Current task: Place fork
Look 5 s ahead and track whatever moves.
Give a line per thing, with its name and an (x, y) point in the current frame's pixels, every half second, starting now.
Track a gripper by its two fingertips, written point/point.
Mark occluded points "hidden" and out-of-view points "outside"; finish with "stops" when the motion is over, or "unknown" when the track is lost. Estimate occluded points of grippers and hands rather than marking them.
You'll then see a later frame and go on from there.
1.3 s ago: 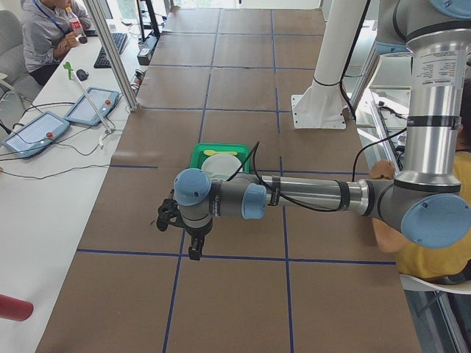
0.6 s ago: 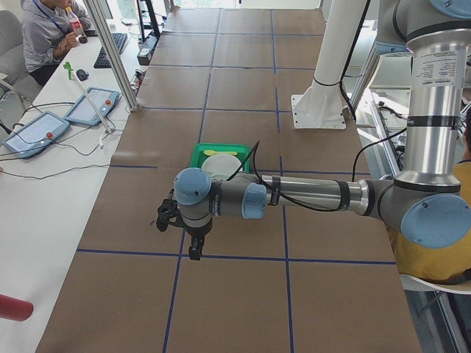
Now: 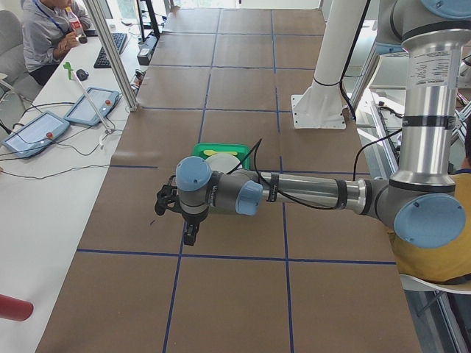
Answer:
pale plastic fork: hidden hidden (220, 176) (220, 176) (220, 176) (220, 176) (219, 176) (217, 174) (215, 178) (214, 187) (213, 196)
black robot gripper: (188, 246)/(191, 240) (197, 212)/(198, 208) (204, 189)/(205, 185) (208, 185)/(210, 181) (212, 182)/(215, 178) (214, 180)/(216, 177) (214, 178)/(215, 176) (212, 177)/(214, 175) (211, 180)/(212, 178) (210, 190)/(210, 187) (207, 200)/(207, 198)

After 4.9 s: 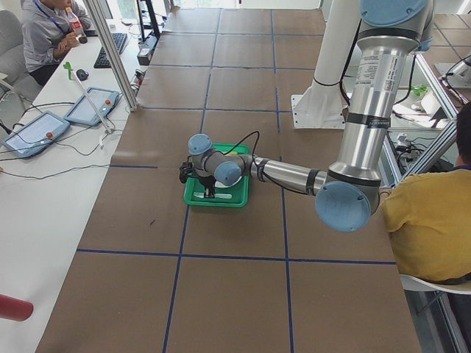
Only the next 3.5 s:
black robot gripper: (209, 198)/(209, 196) (197, 211)/(199, 208) (185, 224)/(189, 221) (173, 237)/(178, 234) (173, 257)/(179, 253) (174, 267)/(180, 263) stops

